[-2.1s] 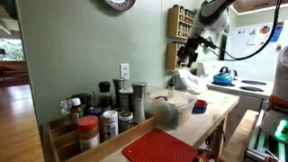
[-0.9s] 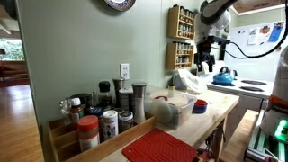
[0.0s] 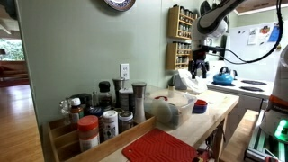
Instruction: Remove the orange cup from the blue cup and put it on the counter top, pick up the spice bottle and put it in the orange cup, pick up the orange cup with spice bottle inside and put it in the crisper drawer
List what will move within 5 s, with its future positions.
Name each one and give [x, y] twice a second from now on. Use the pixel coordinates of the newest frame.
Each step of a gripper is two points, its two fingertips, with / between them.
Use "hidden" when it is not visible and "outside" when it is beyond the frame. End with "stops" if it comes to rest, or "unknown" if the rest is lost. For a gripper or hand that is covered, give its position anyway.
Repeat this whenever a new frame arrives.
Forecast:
orange cup: [201, 104] [201, 104] [201, 104] [201, 104] [202, 103] [198, 97] [190, 90] [182, 92] [180, 96] stops
gripper: [204, 78]/[194, 79] [204, 89]/[193, 90] [202, 98]/[190, 98] [198, 102]/[194, 102] [196, 102]/[195, 102] [196, 97]/[196, 97] [185, 84]/[185, 84] [179, 91]/[179, 91] [178, 95]/[177, 95] [178, 85]/[171, 87] [178, 79]/[168, 80]

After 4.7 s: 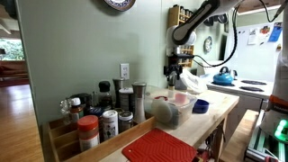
spice bottle with black cap: [171, 91] [171, 91] [171, 91] [171, 91] [171, 91] [171, 91] [171, 91] [175, 86] [179, 83] [180, 87] [180, 90]
gripper: [178, 80]/[169, 81] [176, 79]/[167, 80] [176, 81]/[167, 82] [177, 85]/[168, 87] [176, 87]/[168, 89] [175, 88]/[168, 89] [174, 89]/[169, 90] [176, 82]/[172, 82] [182, 81]/[178, 82] [184, 86]/[180, 87] [182, 89]/[178, 89]

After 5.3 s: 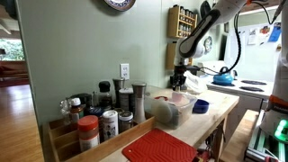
orange cup: [177, 97] [174, 96] [174, 96] [174, 96] [174, 96] [174, 96] [174, 96] [173, 96] [172, 96] stops
spice bottle with black cap: [178, 91] [174, 92] [174, 92] [174, 92] [174, 92] [174, 92] [174, 92] [173, 92] [172, 92] stops
gripper: [179, 90]/[174, 90] [176, 88]/[170, 89] [177, 79]/[168, 80] [181, 81]/[171, 80] [186, 88]/[176, 86] [185, 94]/[174, 92] [182, 94]/[171, 93] [176, 94]/[166, 92] [177, 94]/[167, 92] [176, 95]/[166, 93] [174, 96]/[166, 94]

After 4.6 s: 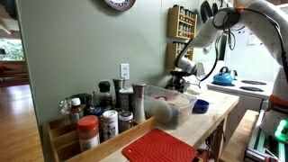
orange cup: [170, 96] [170, 96] [167, 88] [164, 84] [161, 81] [157, 79] [151, 82] [147, 91] [146, 98] [146, 102] [148, 104]
spice bottle with black cap: [171, 92] [171, 92] [168, 83] [165, 79] [162, 76] [158, 73] [152, 76] [147, 85] [146, 92] [146, 96] [147, 98]
gripper: [176, 96]/[166, 94] [174, 96]/[166, 94] [172, 89]/[164, 87] [167, 80]/[159, 78] [164, 79]/[155, 78] [163, 79]/[154, 78] [157, 81]/[147, 80] [152, 92]/[142, 91] [150, 99]/[141, 98] [150, 101]/[141, 100] [152, 97]/[140, 96]

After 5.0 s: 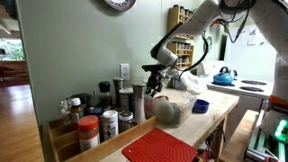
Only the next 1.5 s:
gripper: [152, 97]/[140, 96] [155, 86]/[143, 84] [169, 78]/[155, 76] [181, 74]/[167, 72]

